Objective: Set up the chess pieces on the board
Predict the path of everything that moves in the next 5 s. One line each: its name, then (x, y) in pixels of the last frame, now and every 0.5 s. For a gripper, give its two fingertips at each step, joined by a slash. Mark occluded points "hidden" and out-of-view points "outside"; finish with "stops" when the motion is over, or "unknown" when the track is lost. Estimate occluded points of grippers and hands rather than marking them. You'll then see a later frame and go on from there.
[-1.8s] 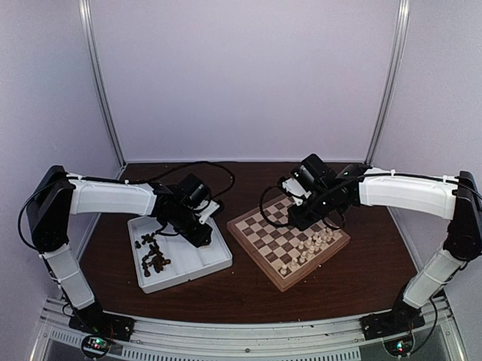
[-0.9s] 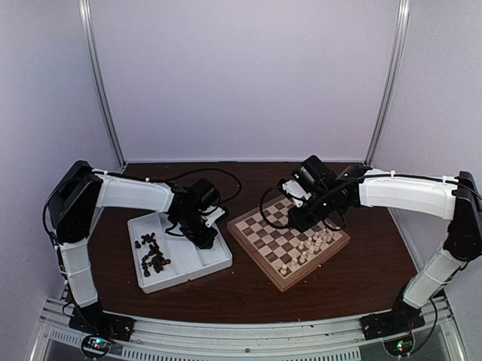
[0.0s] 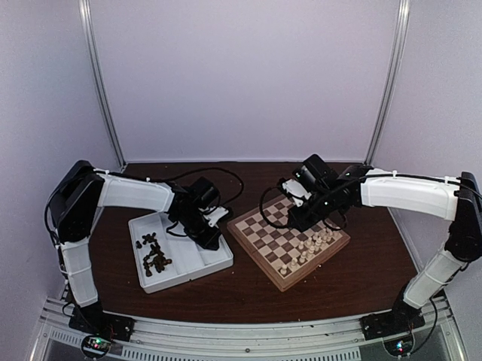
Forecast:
robot's left gripper: (216, 247)/(217, 248) (210, 241)/(212, 242) (210, 240)/(211, 241) (202, 241)/(203, 242) (204, 238)/(205, 239) (195, 237)/(196, 239) (195, 231)/(199, 237) (189, 217)/(194, 222) (192, 220)/(198, 220) (207, 236)/(218, 233) (205, 239)/(213, 237)
robot's right gripper: (290, 224)/(295, 221) (271, 224)/(276, 221) (239, 236)/(243, 232) (238, 232)/(243, 226) (251, 229)/(256, 222) (257, 224)/(262, 217) (257, 224)/(263, 217) (259, 219)/(273, 208) (264, 189)/(279, 186) (278, 195)/(292, 192) (280, 195)/(294, 192)

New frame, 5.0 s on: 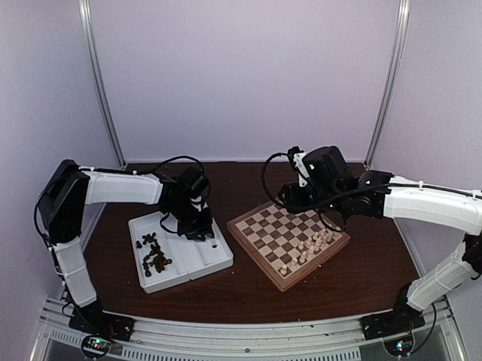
robot's left gripper: (206, 239)/(214, 237) (208, 243)/(216, 241) (210, 245)/(219, 243) (203, 246)/(212, 245) (204, 242)/(216, 243) (200, 237)/(213, 240) (201, 233)/(212, 240) (203, 228)/(216, 235) (210, 231)/(220, 236) (212, 234)/(220, 239) (211, 237)/(217, 241)

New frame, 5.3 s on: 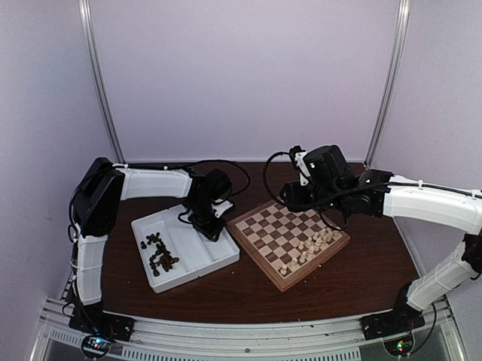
robot's left gripper: (211, 237)/(217, 241) (213, 238)/(219, 243) (214, 239)/(217, 242) (210, 239)/(213, 241) (216, 228)/(219, 231) (218, 223)/(220, 226) (219, 226)/(221, 229) stops
robot's right gripper: (281, 194)/(295, 191) (281, 194)/(295, 191) (281, 194)/(295, 191) (257, 205)/(273, 201) (238, 209)/(250, 211) (233, 208)/(241, 213) (223, 215)/(231, 220) (219, 220)/(225, 225) (217, 219)/(221, 222) (217, 222)/(221, 225) (220, 225)/(222, 227)

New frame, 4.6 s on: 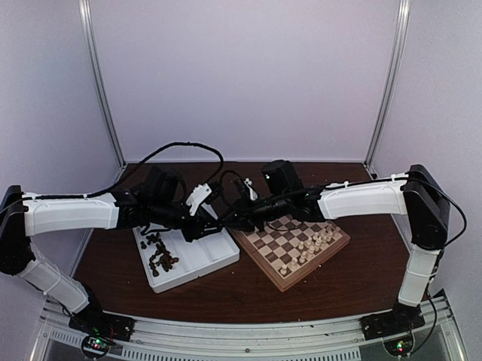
robot's left gripper: (219, 226)/(221, 229) (215, 221)/(221, 231) (199, 211)/(212, 226) (189, 205)/(211, 222) (187, 205)/(210, 221) (186, 205)/(209, 221) (187, 205)/(209, 221) (188, 206)/(210, 222) (188, 206)/(210, 223) stops
robot's right gripper: (218, 223)/(221, 225) (224, 229)/(226, 230) (258, 226)/(260, 226) (286, 237)/(288, 237) (290, 245)/(292, 244) (291, 247)/(293, 246) stops

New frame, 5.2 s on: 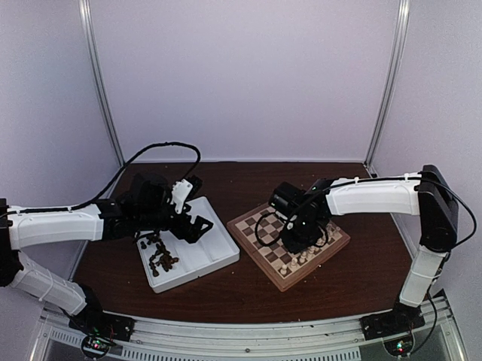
white chess pawn: hidden hidden (199, 218) hidden hidden hidden hidden hidden hidden (221, 208) (226, 211)
robot's left gripper: (191, 209)/(212, 226) (187, 205)/(210, 220) (190, 202)/(203, 210) (189, 211)/(201, 223) (192, 212)/(200, 221) (196, 215)/(202, 222) (198, 218)/(202, 223) (198, 220)/(201, 223) (199, 223)/(202, 225) (215, 209)/(218, 211) (229, 216)/(231, 219)
robot's right gripper: (291, 250)/(299, 246) (289, 235)/(297, 231) (287, 220)/(296, 216) (286, 217)/(294, 212) (288, 221)/(296, 217) (288, 221)/(296, 217) (288, 221)/(296, 217) (289, 221)/(296, 217) (288, 221)/(296, 217) (262, 205)/(269, 205) (237, 207)/(245, 213)

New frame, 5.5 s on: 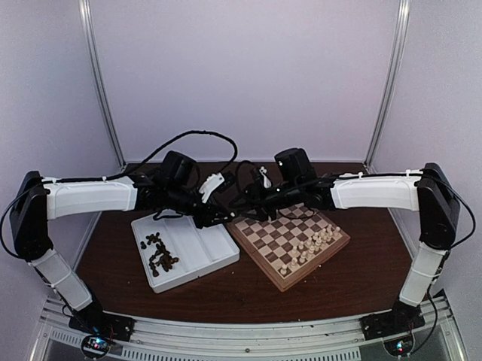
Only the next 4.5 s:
white chess pawn: (232, 214) (232, 214) (226, 223) (214, 241) (209, 248) (209, 248) (209, 248) (208, 249) (210, 250) hidden
robot's left gripper: (230, 217)/(232, 220) (230, 216)/(232, 219) (229, 214)/(232, 218) (228, 215)/(231, 219) (210, 221)/(217, 226) (212, 239)/(218, 242) (211, 241)/(218, 243) (205, 244)/(213, 246) (206, 252)/(215, 255) (211, 254)/(214, 255)
robot's right gripper: (229, 206)/(236, 213) (228, 210)/(233, 215) (229, 211)/(232, 214) (229, 212)/(232, 216) (248, 219)/(252, 221) (258, 219)/(263, 220) (269, 213)/(273, 214) (272, 216)/(276, 218) (274, 213)/(278, 215) (274, 211)/(279, 213)

